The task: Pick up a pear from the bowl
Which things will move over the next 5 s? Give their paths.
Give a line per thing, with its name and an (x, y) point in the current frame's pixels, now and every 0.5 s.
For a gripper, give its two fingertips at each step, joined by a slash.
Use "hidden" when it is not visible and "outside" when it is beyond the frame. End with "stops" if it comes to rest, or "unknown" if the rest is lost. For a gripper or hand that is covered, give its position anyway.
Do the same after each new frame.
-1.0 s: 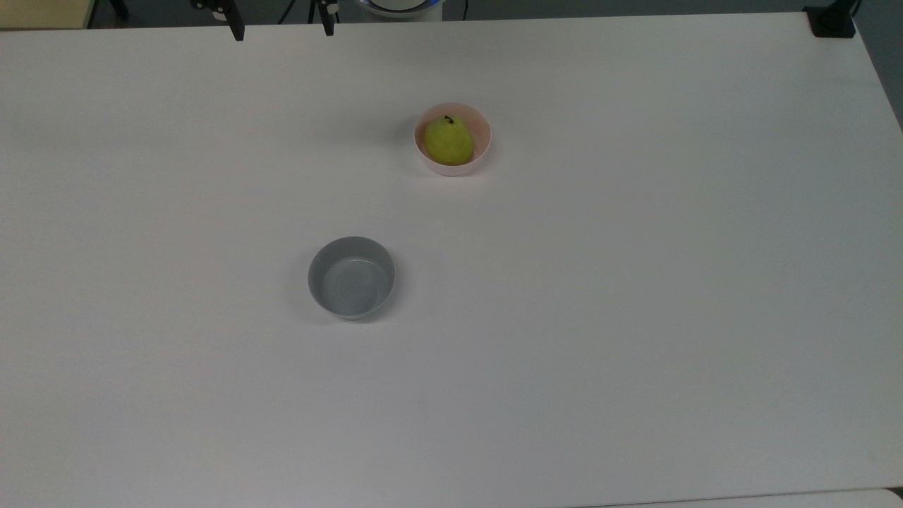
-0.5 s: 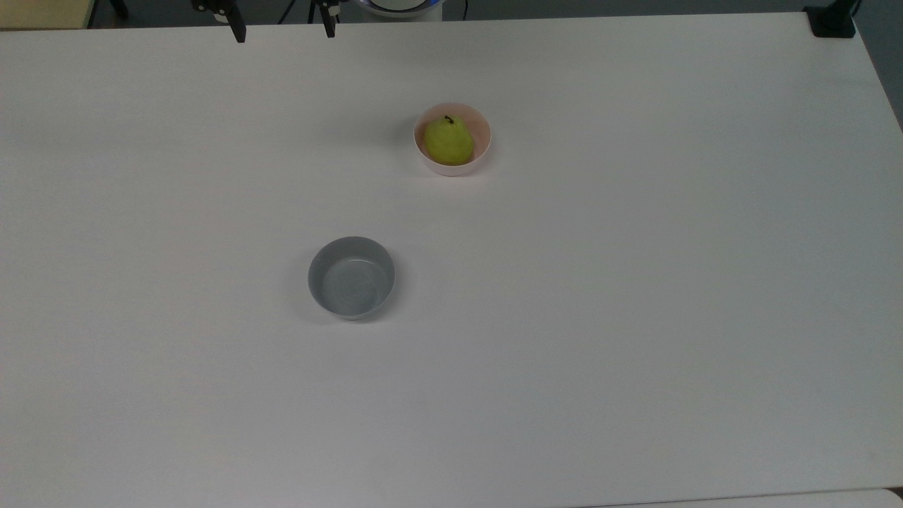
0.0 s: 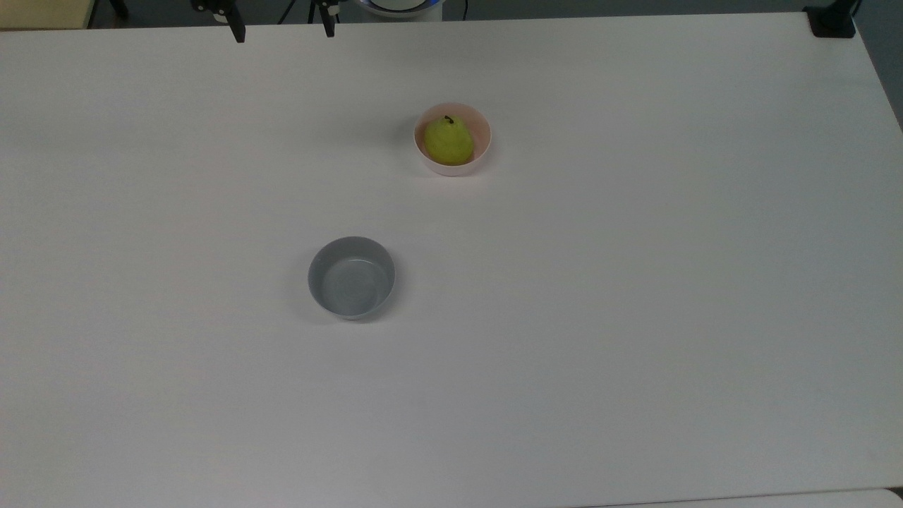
green pear: (449, 141) (449, 141) (449, 141) (449, 141) (449, 141) (452, 140) (456, 140) (447, 116) (429, 67) (382, 36) (285, 41)
gripper: (245, 38)/(326, 33) (256, 42)/(334, 22) (322, 56)/(388, 27) (381, 85)/(443, 62) (421, 122)/(476, 101) (430, 138)/(481, 118) (439, 140)/(471, 128) (437, 130)/(470, 118) (411, 73)/(450, 61) (357, 25)/(402, 14) (255, 27)/(303, 14)

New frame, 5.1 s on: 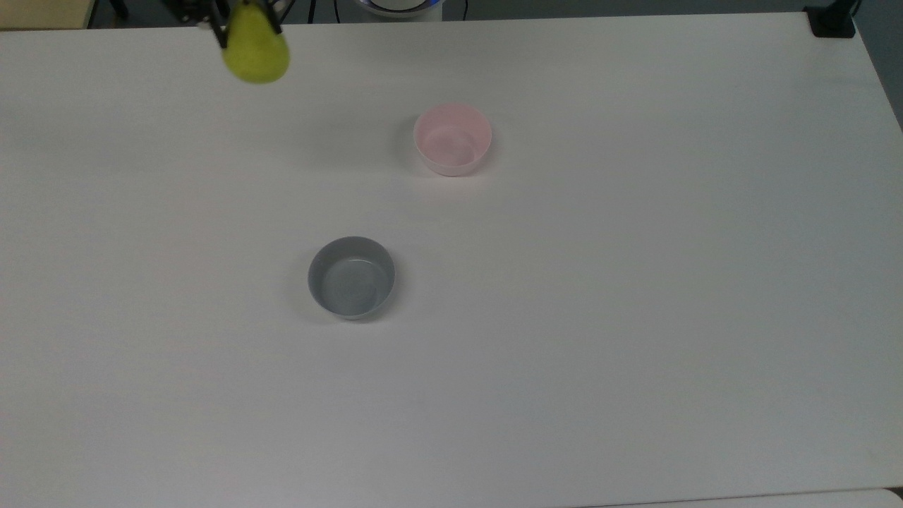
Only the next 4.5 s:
green pear: (255, 45) (185, 122) (170, 182) (176, 213) stops
gripper: (225, 44)/(273, 32) (151, 119)/(196, 112) (144, 188)/(184, 185) (155, 207)/(191, 205) (145, 205)/(197, 203) (124, 162)/(190, 165) (160, 85)/(233, 91) (227, 6)/(305, 9) (261, 35)/(342, 30) (265, 51)/(345, 45)

